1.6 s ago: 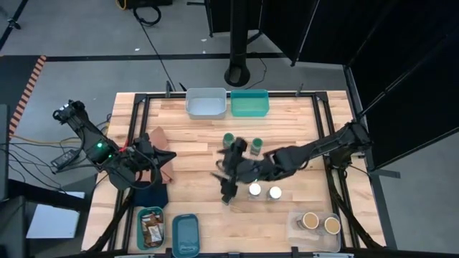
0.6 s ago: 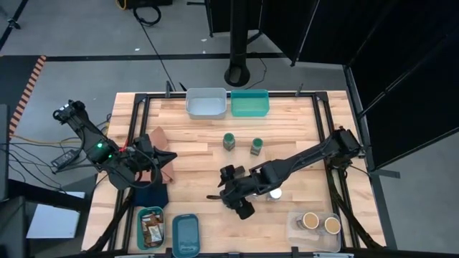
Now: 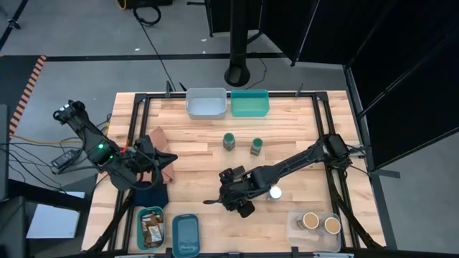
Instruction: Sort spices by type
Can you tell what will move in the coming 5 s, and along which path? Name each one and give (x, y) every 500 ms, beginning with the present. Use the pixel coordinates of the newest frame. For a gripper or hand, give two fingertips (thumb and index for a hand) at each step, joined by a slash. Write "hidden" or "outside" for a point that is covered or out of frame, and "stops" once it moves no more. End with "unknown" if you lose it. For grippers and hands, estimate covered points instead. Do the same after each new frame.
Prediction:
robot's left gripper: (177, 155)/(178, 156) (178, 158)/(178, 159) (178, 158)/(178, 160) (177, 158)/(178, 160) (190, 170)/(191, 180) (196, 162)/(198, 175) (198, 162)/(199, 176) (199, 163)/(202, 177) (200, 166)/(201, 173) stops
robot's right gripper: (231, 205)/(222, 188) (232, 202)/(224, 189) (231, 200)/(226, 194) (219, 195)/(217, 188) (206, 175)/(205, 168) (205, 172)/(205, 165) (203, 172)/(202, 164) (202, 172)/(202, 165) (202, 172)/(202, 165) (202, 174)/(202, 164) (208, 175)/(208, 158)

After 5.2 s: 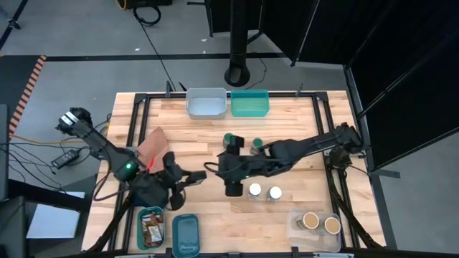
dark rectangular spice tin: (198, 176) (184, 197) (183, 215) (186, 220) (185, 222) stops
robot's left gripper: (194, 174)/(196, 180) (182, 191)/(182, 197) (182, 214)/(183, 221) (182, 220)/(182, 227) (183, 220)/(183, 227) (183, 219)/(184, 226) (183, 217)/(184, 227) (182, 214)/(184, 227) (184, 197)/(187, 211) (208, 174)/(211, 187) (227, 163)/(229, 175)
robot's right gripper: (216, 174)/(218, 157) (222, 181)/(223, 163) (227, 190)/(227, 173) (230, 191)/(230, 174) (229, 191)/(230, 174) (230, 191)/(230, 174) (230, 191)/(230, 174) (231, 191)/(231, 173) (234, 191)/(234, 173) (246, 183)/(248, 165) (252, 182)/(255, 164)

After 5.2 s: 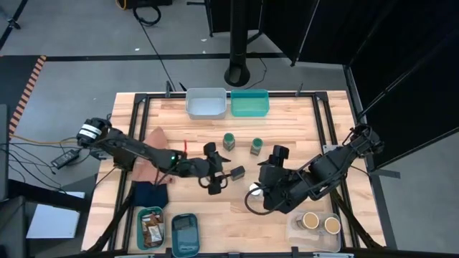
robot's left gripper: (231, 160)/(233, 173) (238, 160)/(239, 172) (238, 161)/(240, 173) (238, 162)/(240, 174) (237, 164)/(238, 174) (241, 167)/(242, 173) (241, 168)/(240, 173) (239, 164)/(238, 178) (238, 161)/(238, 174) (237, 164)/(237, 177) (237, 166)/(237, 174)
robot's right gripper: (255, 182)/(258, 165) (261, 184)/(265, 167) (266, 186)/(271, 169) (265, 184)/(271, 168) (267, 183)/(272, 167) stops

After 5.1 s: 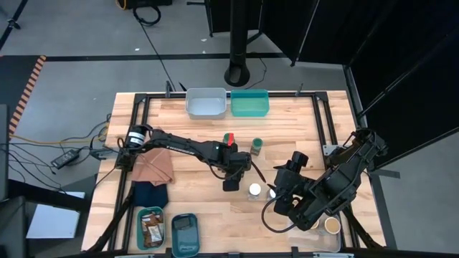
dark rectangular spice tin: hidden hidden (221, 181) (197, 207) (183, 233) (181, 241) (184, 239) (184, 239) (185, 239) hidden hidden
robot's left gripper: (237, 166)/(237, 173) (235, 168)/(235, 174) (218, 172)/(218, 179) (191, 203)/(191, 211) (177, 228)/(177, 237) (176, 242)/(176, 251) (180, 235)/(181, 244) (181, 237)/(182, 245) (183, 236)/(184, 244) stops

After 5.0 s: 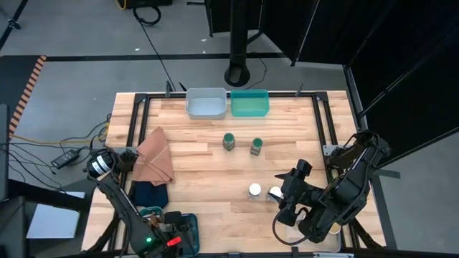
robot's left gripper: (186, 235)/(186, 243) (187, 235)/(187, 244) (187, 236)/(186, 244) (187, 233)/(186, 246) (185, 231)/(183, 247) (181, 213)/(181, 230) (177, 190)/(178, 209) (174, 180)/(175, 199) stops
robot's right gripper: (269, 193)/(275, 176) (269, 193)/(275, 176) (269, 193)/(275, 176) (269, 193)/(275, 176) (269, 193)/(275, 176) (273, 193)/(278, 177) (278, 197)/(282, 181) (273, 196)/(276, 178) (273, 198)/(276, 180) (274, 198)/(277, 185) (270, 195)/(272, 185)

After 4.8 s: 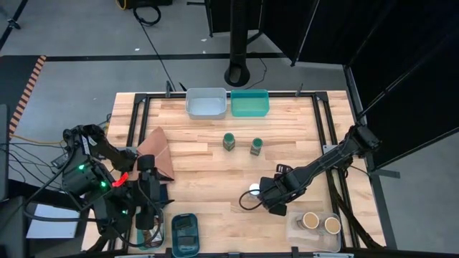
white-lidded glass shaker: hidden hidden hidden (219, 100) (207, 91) hidden hidden hidden (219, 104) stops
operator's hand: outside outside outside outside outside (242, 257)/(247, 250) (240, 256)/(247, 245) (238, 256)/(244, 246) (240, 255)/(246, 243) (239, 254)/(246, 238) (239, 250)/(245, 231)
robot's left gripper: (174, 179)/(174, 198) (170, 168)/(171, 187) (168, 159)/(171, 178) (156, 138)/(157, 158) (144, 120)/(144, 139) (139, 111)/(140, 130) (137, 104)/(139, 123) stops
robot's right gripper: (274, 196)/(276, 186) (270, 179)/(272, 169) (250, 141)/(254, 131) (225, 105)/(230, 97) (208, 96)/(213, 88) (221, 101)/(225, 94) (221, 103)/(224, 95) (220, 110)/(223, 102) (223, 110)/(225, 102) (222, 111)/(225, 100) (220, 93)/(223, 80)

